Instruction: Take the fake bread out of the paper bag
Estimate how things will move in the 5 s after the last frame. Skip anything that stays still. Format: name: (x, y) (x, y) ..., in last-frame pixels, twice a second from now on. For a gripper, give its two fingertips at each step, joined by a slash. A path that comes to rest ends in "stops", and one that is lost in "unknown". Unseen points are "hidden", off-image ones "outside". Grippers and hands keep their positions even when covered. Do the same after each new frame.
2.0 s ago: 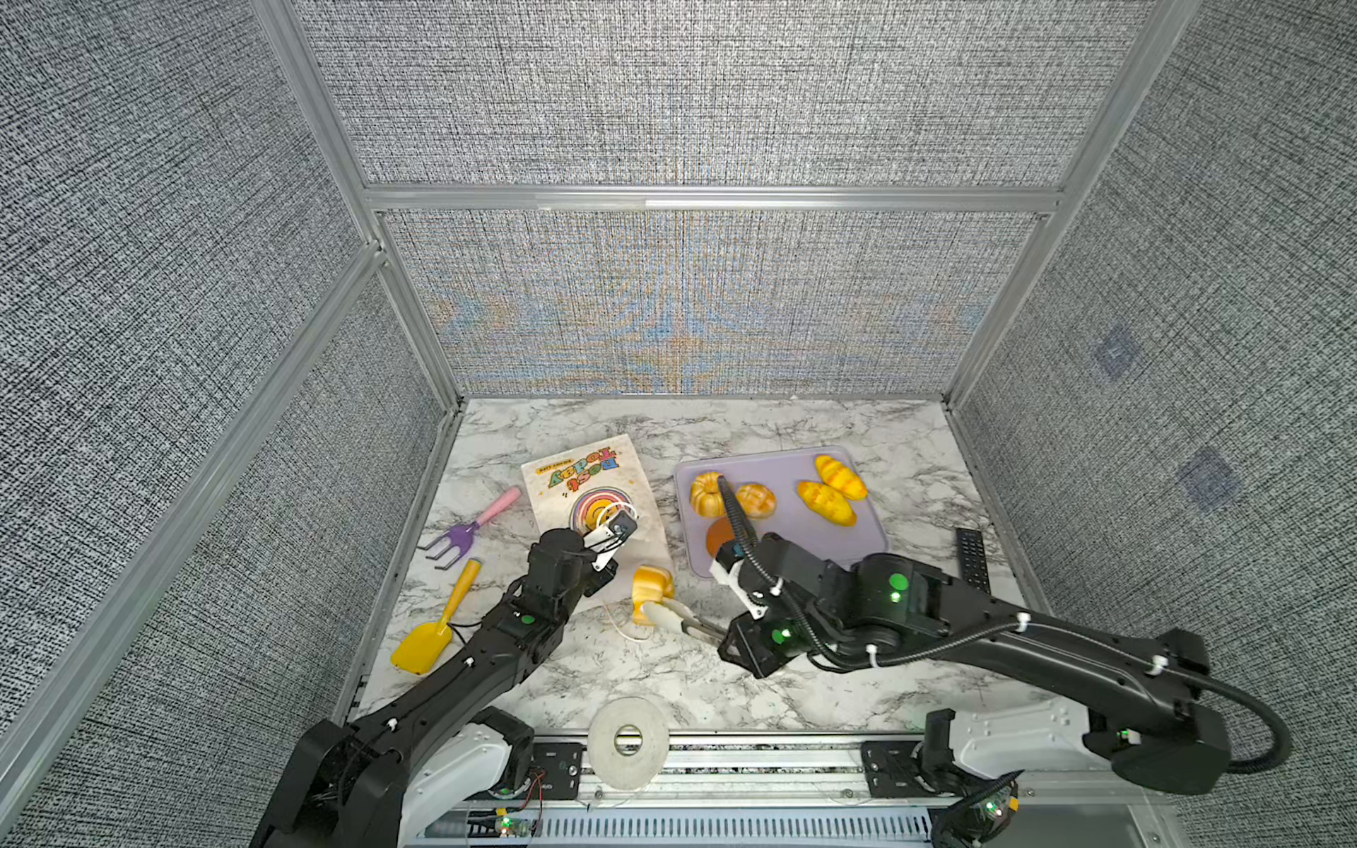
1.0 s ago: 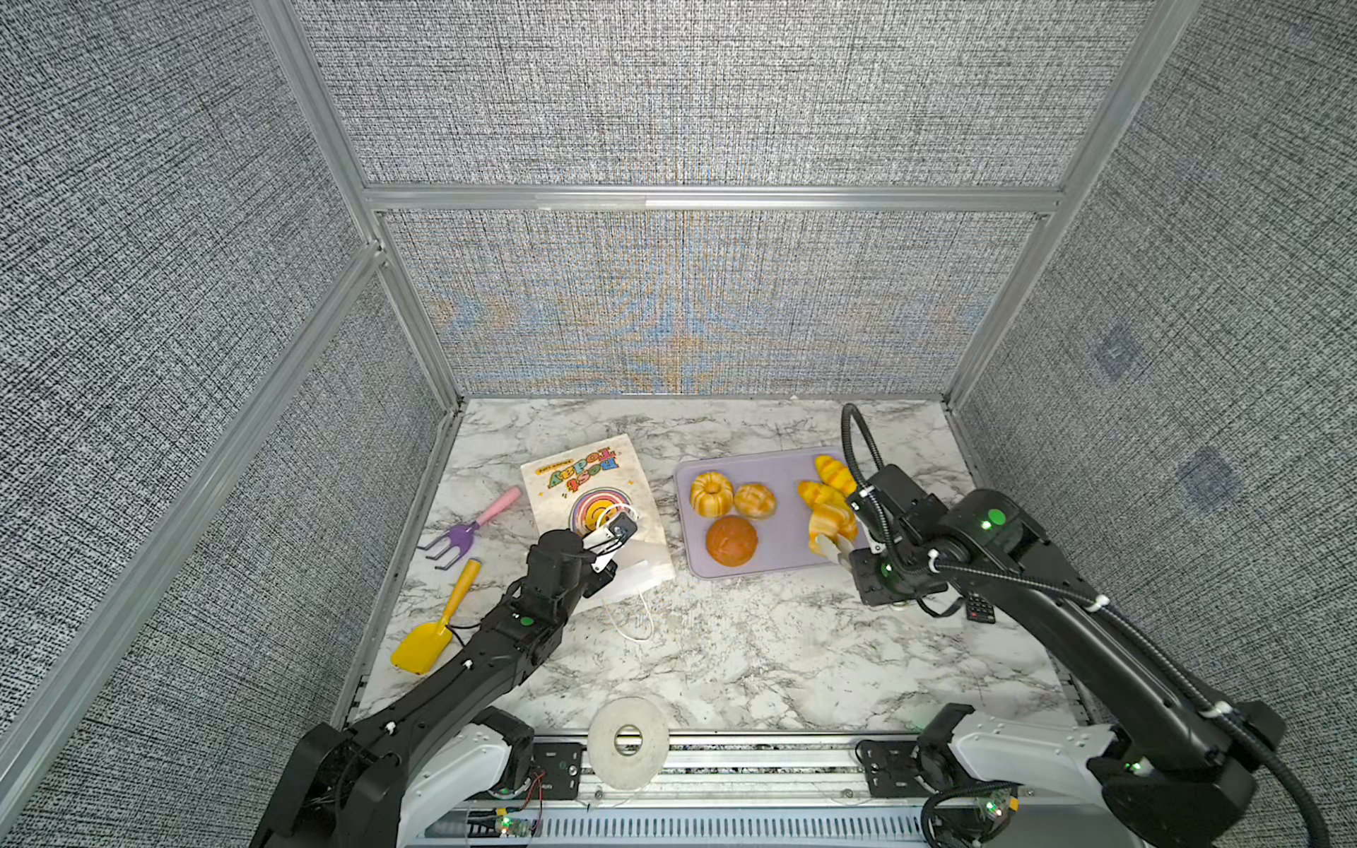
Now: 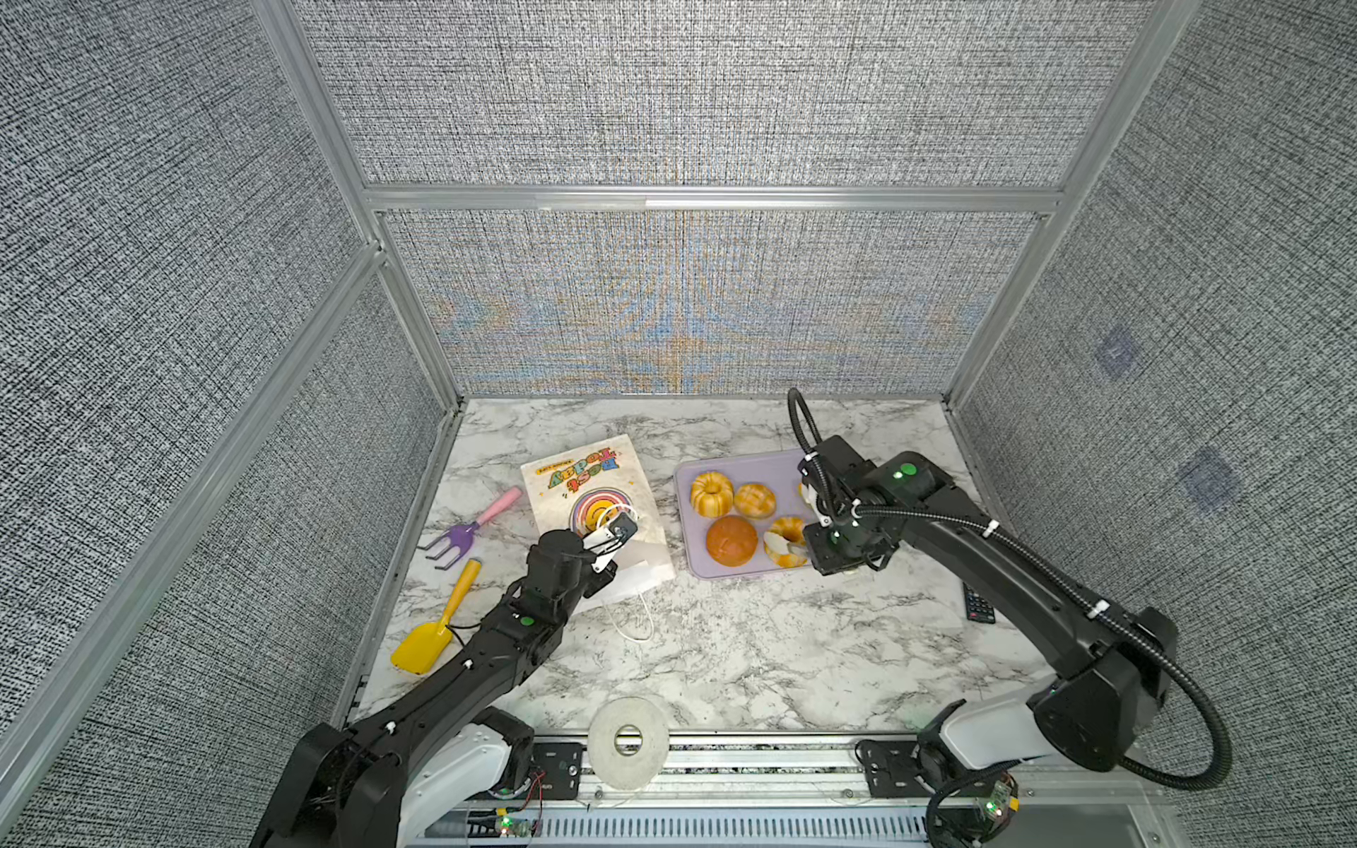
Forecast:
white-tipped metal tongs: (818, 549) (863, 542) (856, 555) (839, 559) (834, 554) (847, 524) (818, 483) (806, 481) (811, 491) (824, 504) (819, 520)
fluted ring bread: (789, 541) (789, 541) (782, 537) (771, 527) (765, 523) stops
right gripper: (812, 553)/(825, 538) (853, 548)/(870, 537) (841, 562)/(853, 546) (821, 565)/(831, 549) (821, 563)/(833, 546) (833, 532)/(847, 519) (799, 488)/(812, 473) (784, 488)/(797, 471) (792, 497)/(804, 481) (807, 510)/(820, 495) (805, 527)/(818, 513)

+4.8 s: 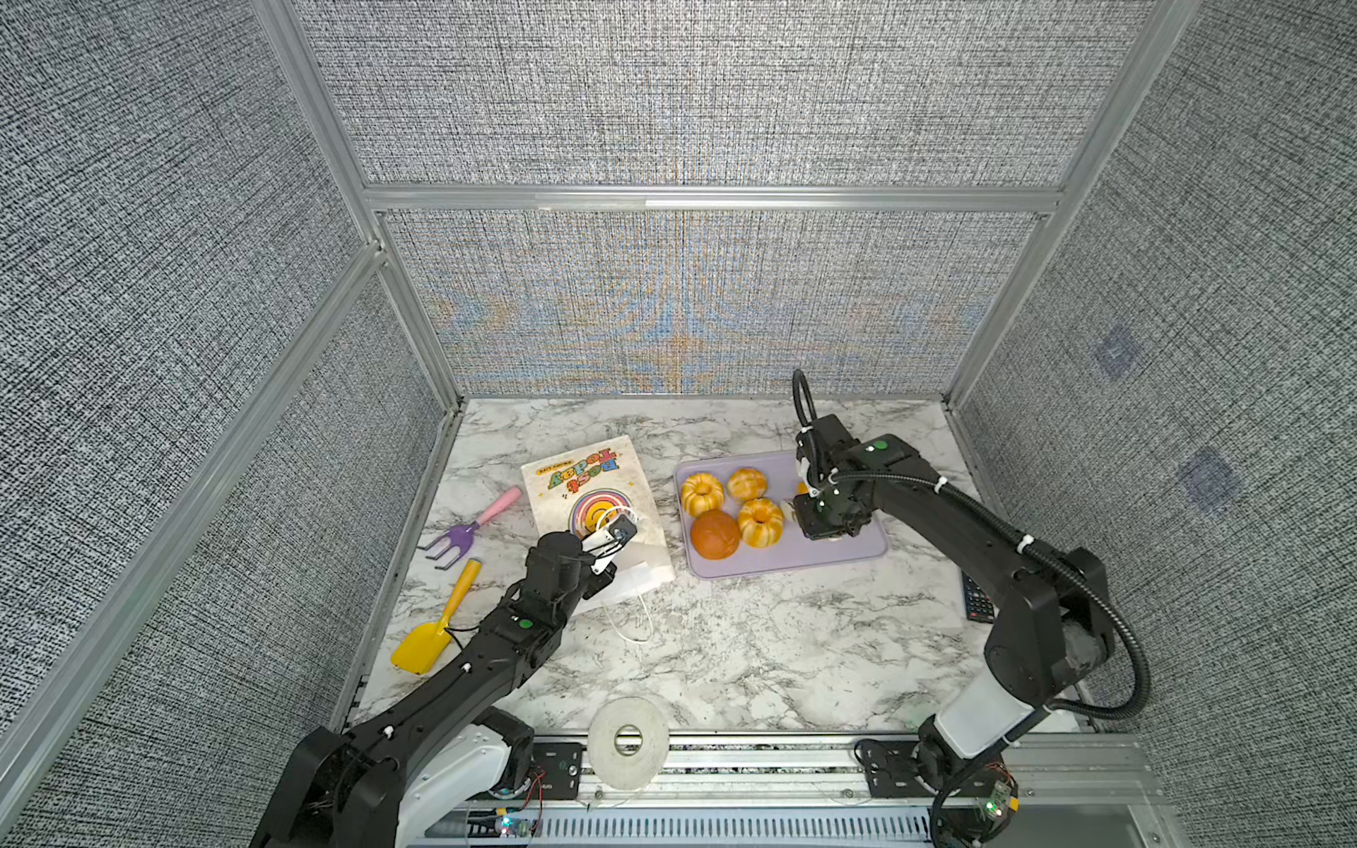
white-tipped metal tongs: (816, 511) (826, 537) (773, 580) (665, 627) (629, 620) (620, 599) (613, 602) (618, 600) (640, 611) (660, 622) (642, 602)
right gripper: (799, 517)/(812, 502) (815, 548)/(829, 533) (769, 594)/(784, 579) (661, 641)/(676, 626) (623, 634)/(639, 619) (613, 618)/(630, 602) (607, 623)/(626, 606) (614, 621)/(631, 604) (636, 630)/(653, 613) (658, 639)/(675, 622) (642, 619)/(657, 602)

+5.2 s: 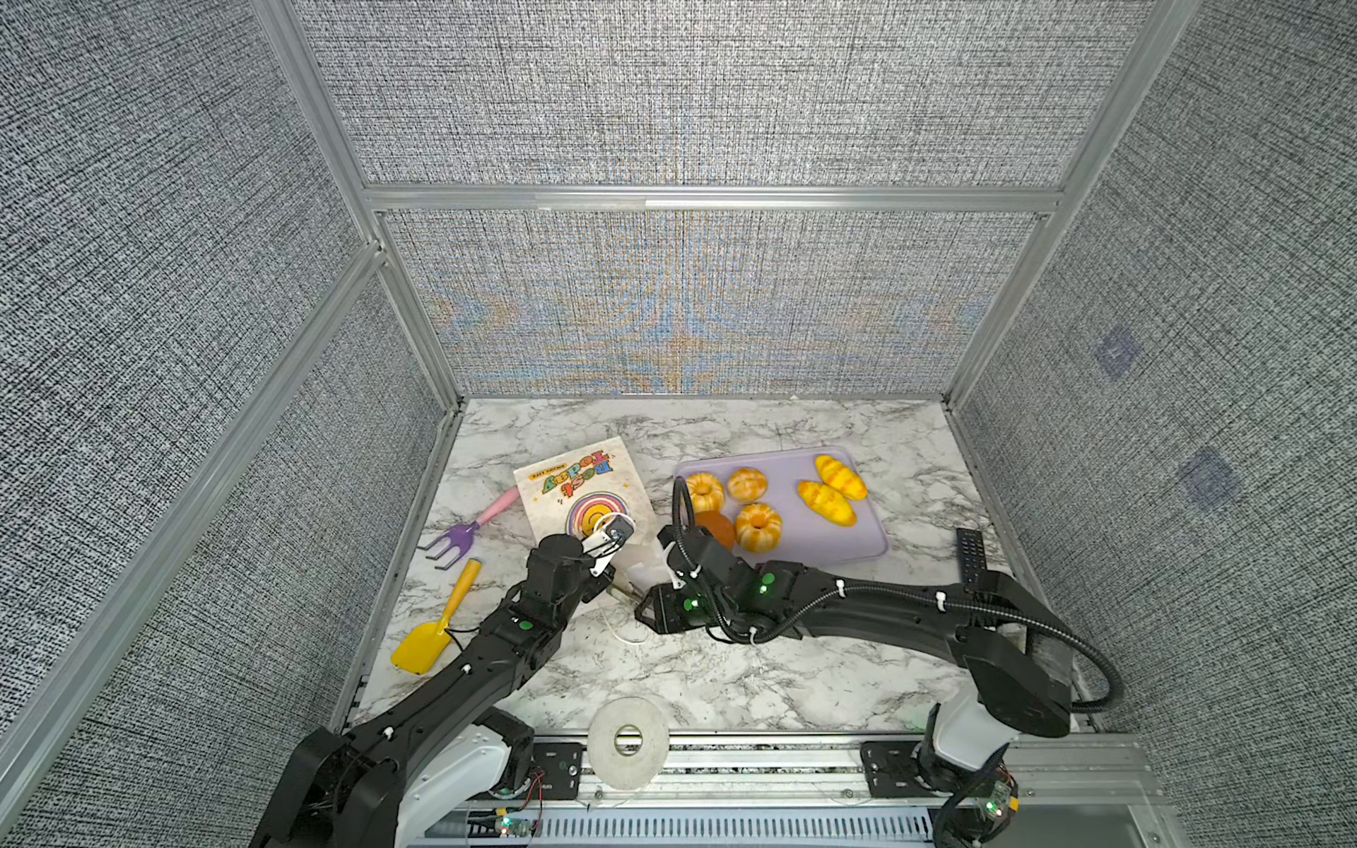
white-tipped metal tongs: (636, 596) (635, 596) (626, 592) (627, 591) (663, 613) (713, 678) (800, 673) (847, 610) (850, 536) (849, 547) (820, 553)
twisted bread stick: hidden hidden hidden hidden (596, 575) (637, 634) (710, 609) (765, 526) (806, 459) (822, 494) (807, 502)
right gripper: (636, 613)/(651, 596) (636, 614)/(651, 597) (624, 611)/(639, 594) (625, 609)/(640, 592) (661, 628)/(676, 611) (720, 697)/(734, 677) (807, 699)/(823, 678) (850, 634)/(870, 619) (843, 552)/(865, 543) (839, 560)/(860, 554) (810, 568)/(831, 561)

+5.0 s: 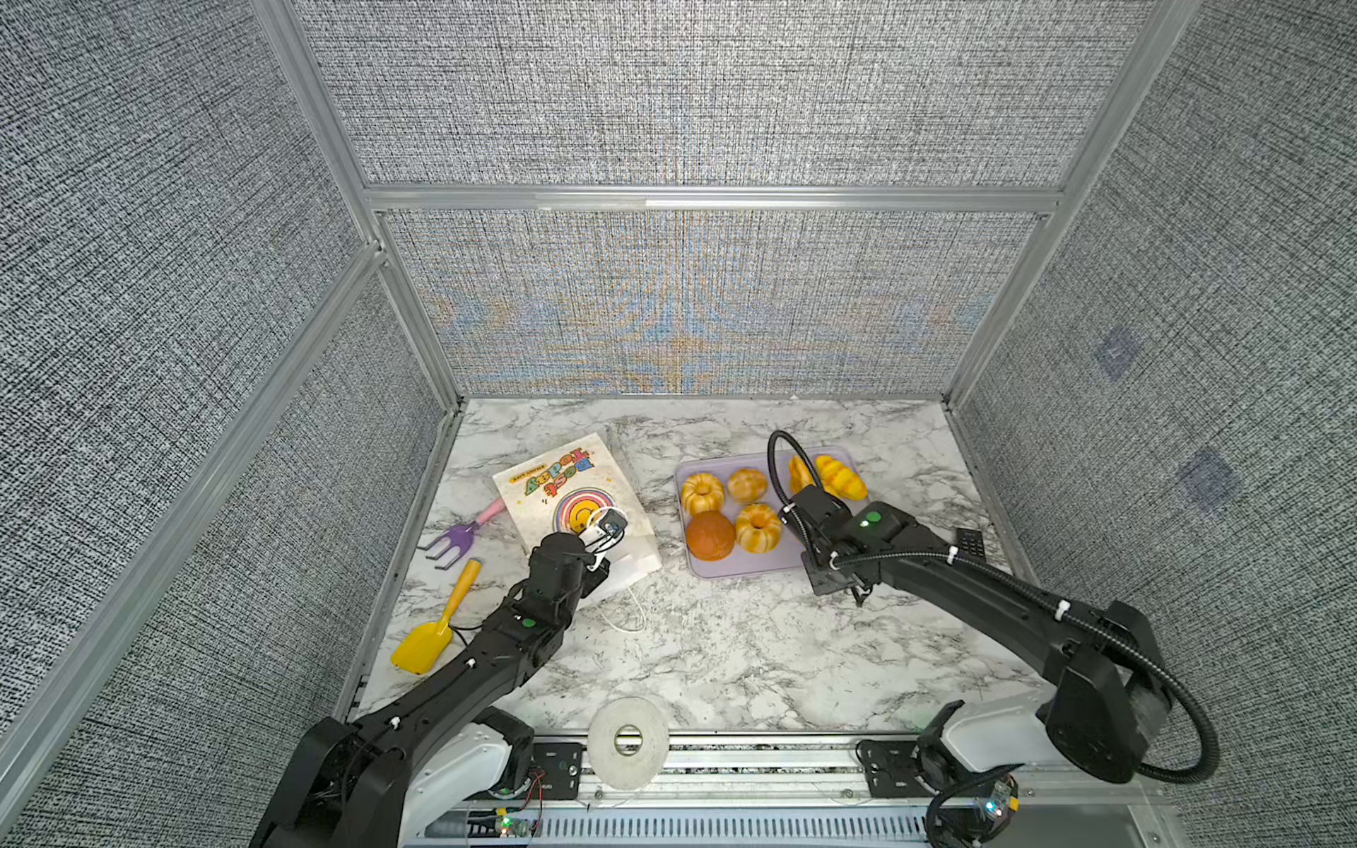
white-tipped metal tongs: (818, 553) (814, 551) (812, 547) (829, 536) (787, 581) (693, 604) (678, 577) (668, 558) stops
right gripper: (808, 568)/(829, 562) (804, 564)/(825, 558) (799, 558)/(821, 551) (816, 545)/(838, 538) (782, 596)/(801, 581) (693, 621)/(710, 606) (670, 589)/(689, 577) (657, 572)/(676, 562) stops

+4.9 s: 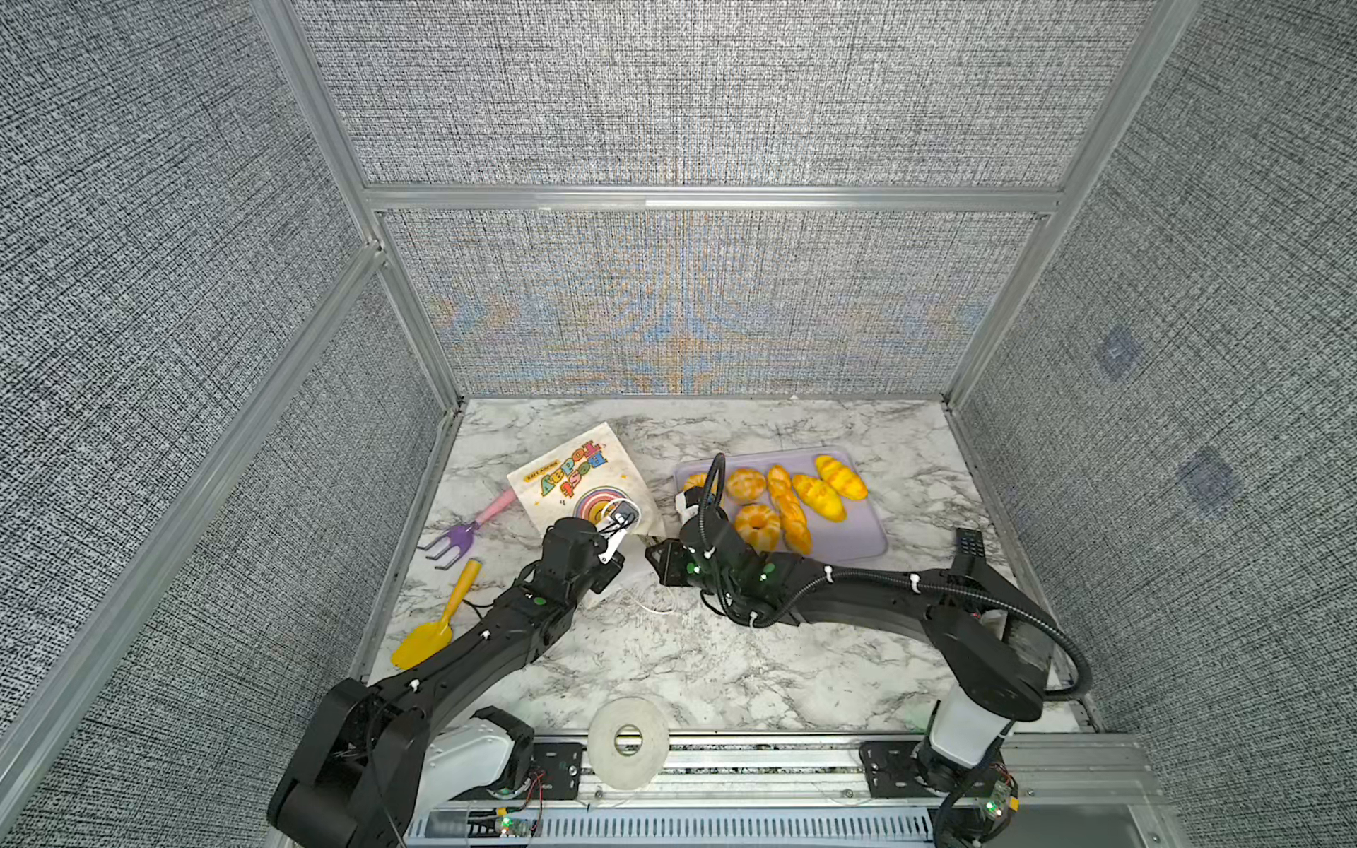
white printed paper bag: (589, 507) (584, 501) (577, 500) (605, 468) (607, 442) (602, 430) (605, 422) (601, 426) stops
white-tipped metal tongs: (655, 547) (669, 581) (703, 579) (797, 549) (879, 533) (906, 533) (904, 538) (903, 541) (895, 541) (881, 541) (870, 544)
large baguette loaf: hidden (598, 511) (623, 509) (689, 446) (776, 421) (819, 429) (822, 442) (827, 451) (825, 461) (818, 475) (812, 483)
left gripper: (613, 545)/(623, 558) (620, 522)/(629, 533) (609, 507)/(620, 518) (601, 453)/(612, 462) (589, 419)/(597, 429) (578, 409)/(583, 419) (569, 405)/(573, 414) (567, 406)/(570, 415) (567, 410)/(570, 421) (563, 411)/(566, 425) (564, 428)/(565, 449)
right gripper: (647, 558)/(666, 547) (664, 595)/(683, 584) (701, 600)/(722, 590) (793, 576)/(820, 567) (876, 565)/(904, 559) (904, 567)/(932, 562) (902, 572)/(930, 566) (900, 575)/(928, 568) (889, 568)/(915, 561) (874, 557)/(899, 551) (861, 555)/(884, 549)

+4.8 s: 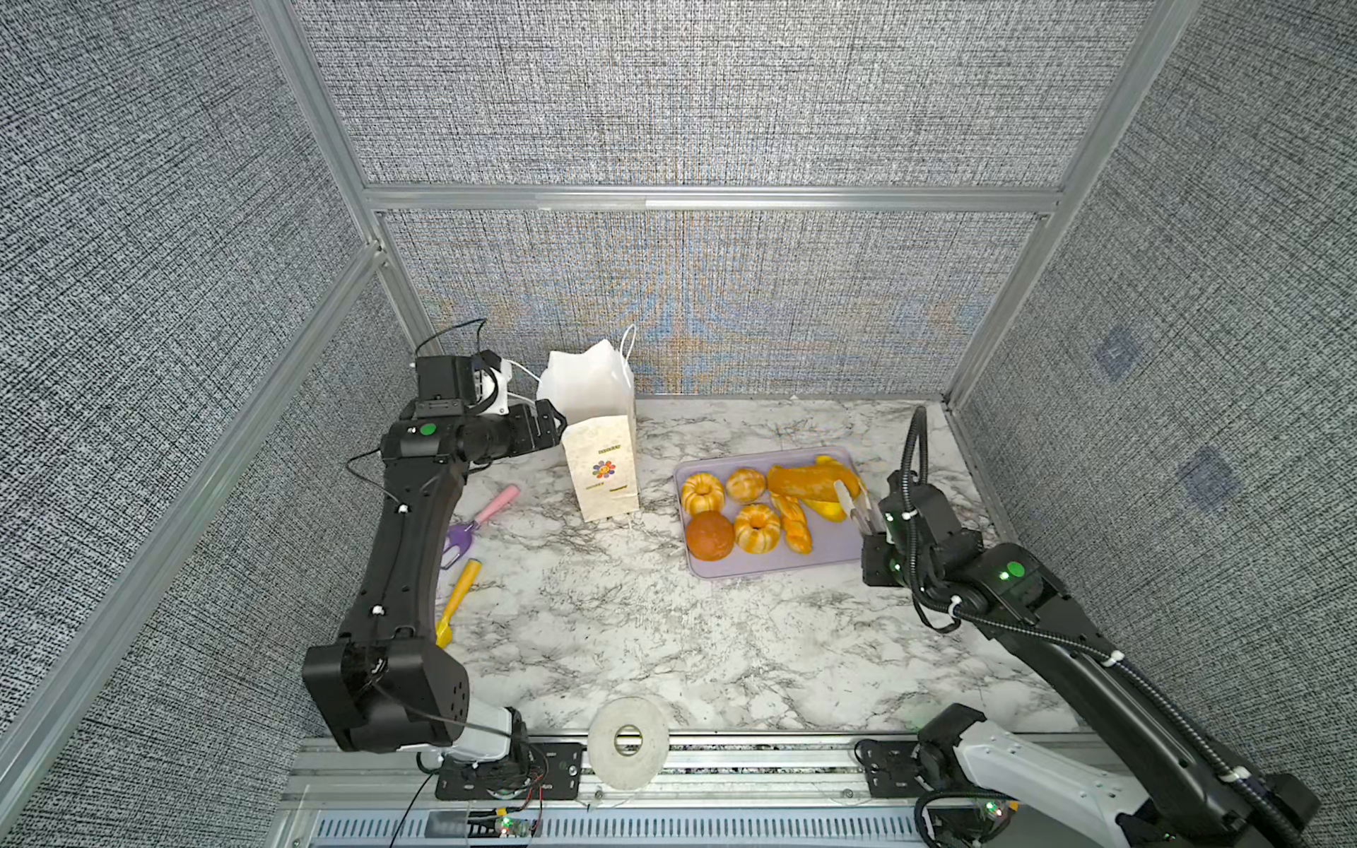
white-tipped metal tongs: (874, 541) (861, 551) (849, 561) (842, 570) (847, 579) (842, 596) (827, 608) (827, 608) (827, 608) (833, 598) (843, 582)
left gripper: (560, 411)/(564, 428) (573, 462)/(568, 490) (586, 512)/(572, 552) (594, 533)/(575, 576) stops
right gripper: (865, 551)/(888, 545) (852, 563)/(876, 557) (839, 576)/(864, 569) (833, 586)/(858, 580) (838, 594)/(863, 587) (841, 586)/(866, 575) (831, 589)/(855, 576) (820, 625)/(846, 615) (813, 625)/(842, 620) (817, 611)/(848, 607) (829, 594)/(858, 588)

